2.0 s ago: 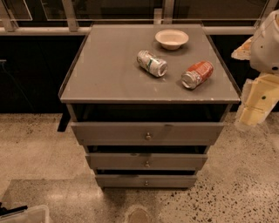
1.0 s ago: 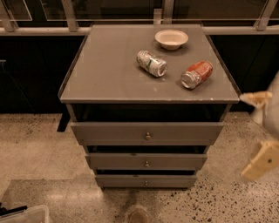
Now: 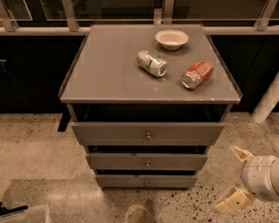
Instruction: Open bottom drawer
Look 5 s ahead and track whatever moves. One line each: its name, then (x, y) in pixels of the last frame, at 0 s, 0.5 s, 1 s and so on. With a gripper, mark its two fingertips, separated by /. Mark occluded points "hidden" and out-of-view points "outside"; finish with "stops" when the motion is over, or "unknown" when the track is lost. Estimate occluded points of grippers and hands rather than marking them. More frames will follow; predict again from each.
robot gripper with yellow fingers: (215, 210)/(231, 148) (215, 214)/(235, 156) (217, 217)/(242, 170) (216, 216)/(243, 176) (214, 216)/(244, 182) (208, 212)/(236, 183) (200, 210)/(225, 186) (201, 206)/(217, 191) (205, 199)/(208, 196) (203, 197)/(205, 193) (199, 192)/(201, 189)

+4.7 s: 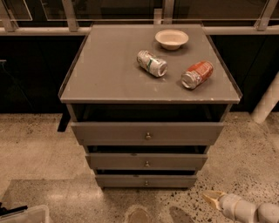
robot gripper with yellow fingers: (202, 196)/(204, 193) (197, 190)/(199, 188) (192, 185)/(193, 183) (187, 184)/(188, 182) (181, 182)/(182, 179) (179, 178)/(180, 176) (176, 174)/(178, 172) (175, 172)/(176, 171) (174, 173)/(176, 171) stops

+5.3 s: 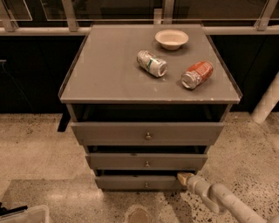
robot gripper with yellow fingers: (177, 176)/(178, 173) (182, 185)/(183, 182) (184, 189)/(185, 186) (182, 181)/(184, 179) (181, 177)/(183, 175) (180, 174)/(182, 172) (179, 173)/(180, 172) (180, 174)/(180, 172) (181, 176)/(182, 174) stops

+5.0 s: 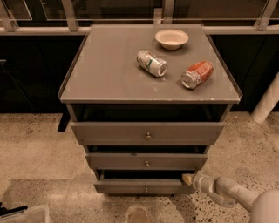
gray drawer with metal knob: (146, 183) (146, 183) (146, 183) (146, 183) (146, 185) (146, 187) (146, 187) (146, 190) (146, 192) (146, 193) (146, 194)
robot gripper with yellow fingers: (182, 177)/(183, 175) (180, 178)/(181, 175) (180, 179)/(181, 176) (180, 180)/(181, 178) (178, 184)/(179, 182) (177, 188)/(178, 185) (177, 189)/(177, 186) (177, 193)/(178, 190) (178, 197)/(179, 194) (180, 201)/(181, 198) (180, 203)/(181, 201)

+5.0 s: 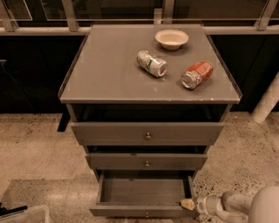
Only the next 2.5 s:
robot gripper with yellow fingers: (180, 203)/(181, 201) (181, 206)/(182, 204) (182, 207)/(183, 204) (182, 204)/(183, 201) (182, 203)/(183, 199) (178, 205)/(187, 198)

